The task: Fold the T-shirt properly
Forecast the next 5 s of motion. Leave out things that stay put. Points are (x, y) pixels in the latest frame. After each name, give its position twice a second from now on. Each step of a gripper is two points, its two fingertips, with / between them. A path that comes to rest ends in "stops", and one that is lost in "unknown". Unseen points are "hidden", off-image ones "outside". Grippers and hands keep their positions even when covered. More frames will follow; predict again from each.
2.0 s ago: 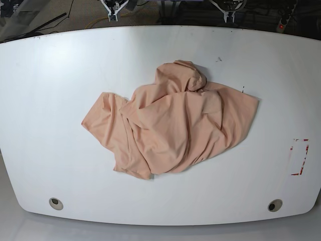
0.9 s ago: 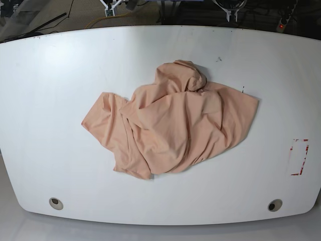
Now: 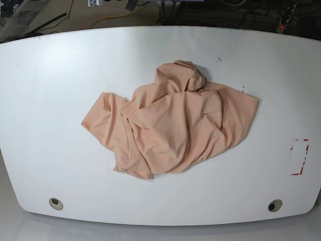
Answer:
robot's left gripper: outside (271, 16)/(259, 14) (282, 37)/(269, 36) (282, 42)/(263, 42) (283, 39)/(264, 39) (283, 40)/(264, 41) (283, 40)/(264, 41) (283, 46)/(264, 46) (285, 56)/(265, 57) (286, 67)/(266, 69) (286, 75)/(266, 76)
robot's right gripper: outside (97, 7)/(87, 6) (96, 50)/(86, 50) (101, 87)/(85, 89) (98, 134)/(83, 136) (110, 147)/(96, 148) (115, 143)/(102, 145) (102, 146)/(88, 148) (113, 141)/(94, 145) (125, 143)/(106, 145) (115, 148)/(96, 151)

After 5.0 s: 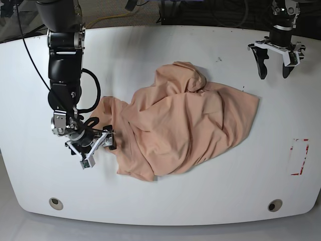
peach T-shirt: (173, 123) (173, 123) (175, 123) (175, 122) (174, 121) (174, 121) (176, 122) (183, 124) (194, 161) (201, 198) (192, 159)
robot's left gripper: (286, 75)/(266, 75) (285, 74)/(265, 75) (283, 80)/(263, 81) (278, 99)/(260, 103) (265, 109)/(249, 111) (255, 111)/(239, 111) (246, 113)/(245, 113) (273, 120)/(272, 120) (310, 167)/(309, 167) outside outside
robot's right gripper: (113, 149)/(94, 153) (111, 145)/(94, 147) (129, 142)/(113, 145) (120, 140)/(119, 140) (118, 138)/(117, 138) (118, 137)/(117, 137) (118, 136)/(118, 137) (112, 164)/(111, 164) (96, 223)/(95, 223) outside (79, 181)/(79, 182)

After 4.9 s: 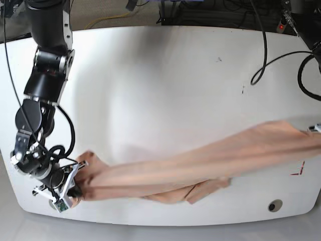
peach T-shirt: (193, 168) (187, 124) (186, 112) (185, 104) (184, 103) (184, 103) (184, 103) (185, 103) (187, 102) (181, 97) (177, 91)
robot's left gripper: outside (313, 105)/(312, 105) (311, 81)/(310, 81) (311, 75)/(310, 75) (310, 75)/(310, 75) (310, 75)/(309, 75) (310, 75)/(309, 75) (310, 75)/(309, 75) (311, 79)/(310, 79) (313, 97)/(312, 97) (306, 99)/(305, 99)
robot's right gripper: (77, 199)/(76, 200) (90, 121)/(90, 122) (95, 91)/(94, 91) (95, 85)/(90, 87) (101, 108)/(80, 114) (123, 149)/(106, 155) (134, 165)/(118, 168) (145, 154)/(129, 157) (144, 150)/(143, 150) (120, 130)/(120, 130) (115, 120)/(99, 126)

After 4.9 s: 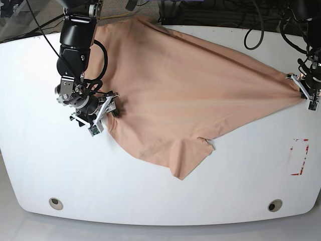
peach T-shirt: (177, 91) (177, 91) (178, 90) (178, 89) (191, 139) (204, 189) (231, 226) (198, 193) (191, 150) (187, 118) (186, 109)
robot's left gripper: (306, 102)/(306, 102) (306, 99)/(305, 99) (306, 99)/(305, 99) (306, 99)/(305, 99) (309, 126)/(308, 126) outside outside outside (312, 124)/(311, 124) (310, 83)/(310, 83) (309, 75)/(295, 70)
robot's right gripper: (116, 117)/(101, 123) (108, 137)/(93, 139) (134, 138)/(119, 140) (127, 136)/(126, 136) (109, 158)/(108, 159) (87, 235)/(87, 235) outside (70, 196)/(70, 197) (88, 121)/(87, 122) (100, 82)/(99, 82) (102, 66)/(85, 72)

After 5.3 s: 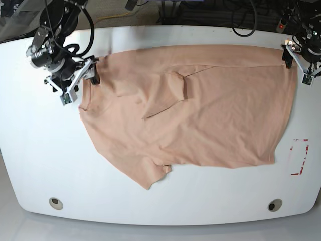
peach T-shirt: (187, 107) (187, 107) (187, 107) (187, 107) (187, 107) (187, 106) (187, 106) (190, 115) (200, 184) (206, 215) (218, 193)
robot's left gripper: (312, 81)/(291, 73) outside/(300, 109) outside/(301, 127) (311, 136)/(293, 139) (293, 139)/(275, 144) (278, 145)/(261, 148) (261, 147)/(260, 147) (274, 156)/(273, 155) (310, 215)/(309, 215) outside outside/(320, 179)
robot's right gripper: (96, 85)/(78, 90) (85, 130)/(68, 132) (92, 134)/(79, 132) (113, 136)/(103, 136) (108, 134)/(107, 134) (109, 134)/(108, 134) (111, 134)/(111, 134) (99, 157)/(98, 157) (75, 226)/(74, 226) outside (53, 176)/(52, 176)

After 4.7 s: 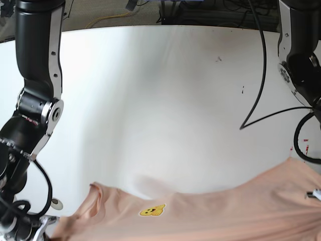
peach T-shirt: (208, 216) (225, 178) (237, 152) (240, 150) (242, 149) (242, 149) (226, 143) (201, 136) (191, 118) (191, 113) (191, 110)
robot's left gripper: outside (309, 144)/(308, 144) (305, 102)/(304, 102) (310, 94)/(309, 94) (310, 92)/(309, 92) (311, 93)/(310, 93) (310, 98)/(309, 98) (298, 102)/(297, 102) (295, 83)/(294, 83) (301, 79)/(280, 68) (315, 74)/(296, 66)
robot's right gripper: outside (72, 145)/(71, 146) (124, 116)/(106, 125) (158, 136)/(142, 142) (174, 140)/(158, 145) (177, 135)/(166, 139) (148, 135)/(148, 135) (101, 119)/(100, 119) (92, 92)/(91, 92) (92, 88)/(91, 89) (87, 93)/(86, 93)

